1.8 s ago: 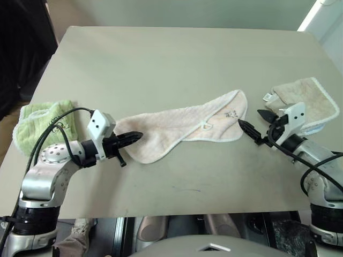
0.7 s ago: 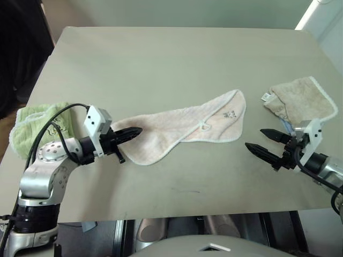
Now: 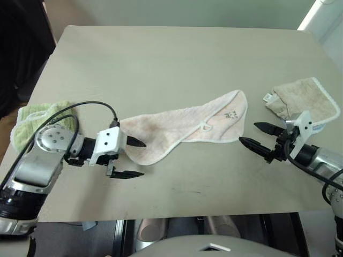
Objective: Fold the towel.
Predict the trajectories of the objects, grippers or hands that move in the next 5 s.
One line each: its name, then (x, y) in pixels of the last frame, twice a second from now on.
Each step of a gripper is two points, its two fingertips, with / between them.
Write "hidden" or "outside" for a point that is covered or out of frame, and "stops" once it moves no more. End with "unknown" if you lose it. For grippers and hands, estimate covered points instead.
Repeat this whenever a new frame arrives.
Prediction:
pale pink towel: (181, 126) (181, 126) (178, 126) (173, 127) (170, 128) (170, 128) (178, 110) (187, 61) (180, 101) (178, 118) (177, 120)
left gripper: (146, 146)/(144, 174) (153, 150)/(151, 166) (148, 156)/(147, 162) (136, 162)/(137, 165) (132, 164)/(132, 167) (132, 164)/(133, 167) (120, 106)/(121, 108) (101, 30)/(102, 32) (104, 90)/(104, 92) (100, 109)/(102, 112) (102, 96)/(106, 100)
right gripper: (238, 138)/(254, 124) (236, 136)/(252, 123) (236, 122)/(253, 107) (235, 112)/(251, 94) (237, 103)/(250, 82) (238, 100)/(242, 91) (260, 80)/(261, 77) (295, 44)/(298, 40) (268, 120)/(272, 117) (264, 142)/(267, 138) (258, 132)/(261, 128)

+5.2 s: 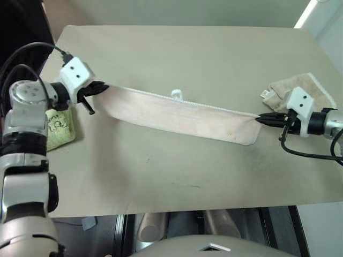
pale pink towel: (177, 116) (184, 118) (178, 114) (178, 114) (178, 114) (180, 114) (182, 114) (182, 114) (182, 114) (183, 114) (190, 114)
left gripper: (105, 83)/(109, 86) (110, 93)/(120, 105) (92, 73)/(110, 84) (104, 71)/(123, 88) (107, 65)/(126, 86) (126, 79)/(140, 101) (135, 93)/(148, 116) (138, 93)/(151, 114) (142, 98)/(154, 120) (147, 106)/(156, 129) (148, 108)/(157, 131)
right gripper: (255, 119)/(258, 115) (255, 118)/(259, 111) (265, 119)/(279, 105) (254, 136)/(260, 137) (234, 135)/(238, 144) (235, 118)/(240, 139) (273, 114)/(275, 120) (261, 132)/(264, 141) (242, 132)/(246, 147) (240, 128)/(243, 141) (251, 123)/(254, 129)

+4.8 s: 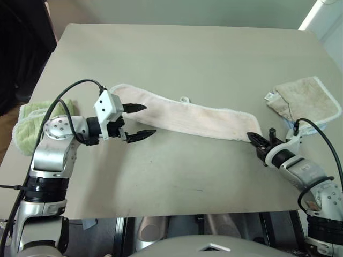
pale pink towel: (184, 115) (199, 113) (196, 114) (190, 114) (189, 114) (187, 112) (187, 112) (187, 112) (188, 113) (190, 114) (181, 111)
left gripper: (147, 108)/(156, 130) (149, 109)/(159, 131) (153, 110)/(162, 132) (155, 113)/(165, 135) (155, 116)/(166, 138) (159, 120)/(173, 138) (141, 122)/(160, 124) (134, 122)/(144, 113) (133, 120)/(138, 106) (138, 117)/(141, 110) (126, 99)/(127, 96)
right gripper: (247, 133)/(250, 139) (258, 109)/(261, 114) (233, 110)/(236, 111) (206, 120)/(214, 112) (221, 103)/(234, 92) (216, 108)/(220, 107) (215, 104)/(217, 103) (220, 95)/(222, 93) (218, 95)/(220, 94) (215, 102)/(216, 101) (214, 106)/(216, 105)

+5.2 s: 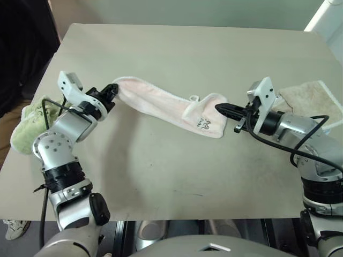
pale pink towel: (175, 108) (193, 111) (204, 114) (204, 116) (204, 116) (202, 115) (200, 115) (203, 115) (206, 115) (217, 117) (202, 98)
left gripper: (117, 88)/(117, 85) (183, 85)/(184, 80) (231, 118)/(232, 116) (221, 104)/(237, 110) (193, 93)/(199, 96) (186, 96)/(188, 96) (177, 82)/(180, 80) (180, 99)/(183, 97) (191, 119)/(195, 115) (213, 125)/(216, 122) (195, 102)/(197, 100)
right gripper: (215, 107)/(217, 105) (221, 105)/(222, 104) (250, 99)/(251, 97) (251, 100)/(252, 99) (225, 101)/(227, 100) (213, 107)/(214, 105) (216, 107)/(218, 105) (222, 100)/(223, 98) (222, 97)/(223, 95) (228, 99)/(229, 97) (239, 101)/(241, 99)

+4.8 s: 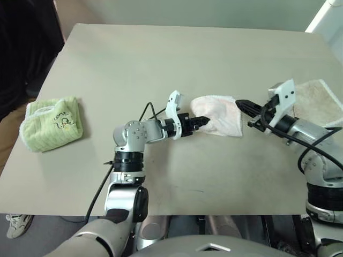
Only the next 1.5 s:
pale pink towel: (217, 116) (180, 71) (115, 84) (50, 96)
left gripper: (208, 120)/(210, 119) (175, 74)/(177, 71) (115, 88)/(117, 84) (56, 101)/(56, 97)
right gripper: (235, 102)/(237, 100) (245, 100)/(247, 99) (243, 98)/(244, 97) (240, 96)/(241, 95)

